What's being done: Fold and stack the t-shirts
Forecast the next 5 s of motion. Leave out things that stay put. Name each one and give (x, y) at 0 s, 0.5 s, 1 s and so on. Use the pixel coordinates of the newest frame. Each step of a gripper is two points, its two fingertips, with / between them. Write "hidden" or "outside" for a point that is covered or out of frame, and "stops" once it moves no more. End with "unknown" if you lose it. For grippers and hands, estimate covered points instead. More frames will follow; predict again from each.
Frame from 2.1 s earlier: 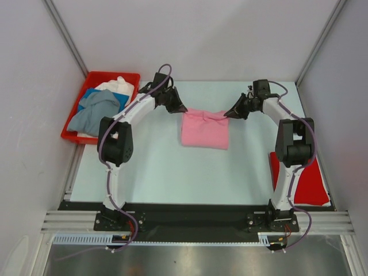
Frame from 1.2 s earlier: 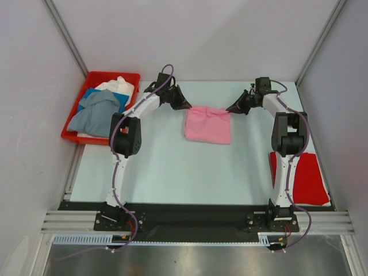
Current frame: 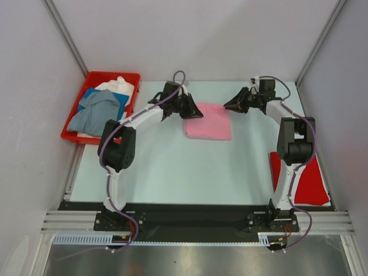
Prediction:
robot's left gripper: (201, 116)/(202, 115) (197, 126)/(198, 126) (194, 132)/(194, 132) (195, 109)/(197, 108) (191, 110)/(192, 108) (187, 111)/(191, 108) (194, 136)/(195, 136) (192, 134)/(194, 133) (191, 135)/(192, 134) (193, 124)/(194, 123) (192, 122)/(193, 121)
robot's right gripper: (224, 106)/(225, 108) (212, 111)/(212, 112) (216, 102)/(216, 102) (223, 98)/(224, 99) (215, 109)/(216, 111) (228, 103)/(229, 104) (205, 127)/(205, 127) (217, 131)/(217, 132) (203, 141)/(203, 141) (211, 124)/(211, 124) (217, 109)/(217, 110)

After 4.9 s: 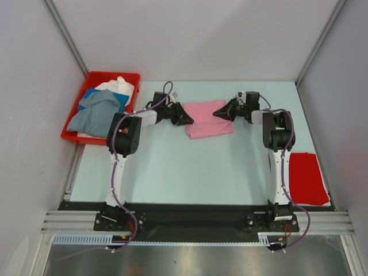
pink t-shirt: (208, 119) (208, 119) (208, 119) (206, 119) (205, 119) (201, 120) (203, 124) (203, 124) (206, 128) (219, 136) (246, 143)
robot's left gripper: (192, 122)/(193, 121) (189, 121)/(193, 118) (205, 114)/(217, 120) (226, 129)/(231, 140) (227, 131)/(227, 131) (216, 133)/(216, 133) (215, 132)/(215, 132) (215, 128)/(215, 128) (211, 131)/(215, 137) (185, 126)/(195, 133) (175, 153)/(184, 160)
robot's right gripper: (214, 114)/(215, 114) (225, 103)/(226, 106) (238, 110)/(244, 117) (256, 118)/(264, 127) (254, 120)/(263, 131) (245, 121)/(252, 136) (221, 117)/(227, 131) (216, 119)/(222, 129) (220, 124)/(220, 124) (241, 128)/(241, 128) (270, 133)/(270, 133)

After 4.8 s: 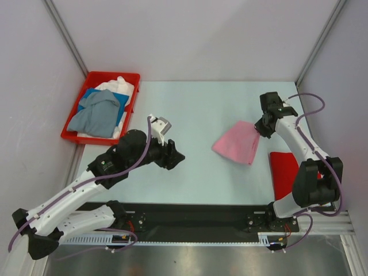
pink t-shirt: (237, 143) (264, 141) (275, 140) (286, 138) (293, 137) (294, 138) (296, 140) (297, 146) (295, 153) (293, 161) (293, 164)
robot's left gripper: (175, 149)/(184, 156) (177, 154)/(185, 162) (180, 154)/(187, 162) (181, 154)/(188, 162) (180, 154)/(187, 161) (179, 153)/(186, 161) stops
robot's right gripper: (261, 133)/(261, 133) (278, 127)/(278, 127) (296, 121)/(296, 121) (305, 122)/(305, 122) (308, 118)/(308, 118) (309, 118)/(309, 118) (316, 126)/(316, 126) (318, 135)/(318, 135) (322, 149)/(322, 149) (319, 164)/(319, 164) (319, 169)/(319, 169)

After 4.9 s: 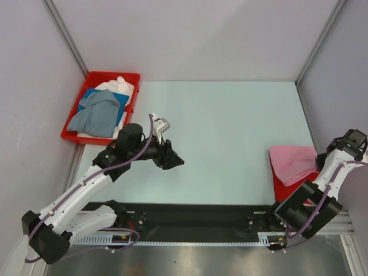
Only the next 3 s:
pink t-shirt: (293, 163) (294, 166) (295, 168) (296, 170) stops
robot's right gripper: (319, 169)/(319, 169) (317, 175)/(317, 175) (319, 180)/(319, 180) (329, 181)/(333, 193) (317, 186)/(317, 186) (312, 198)/(312, 198) (311, 184)/(311, 184)

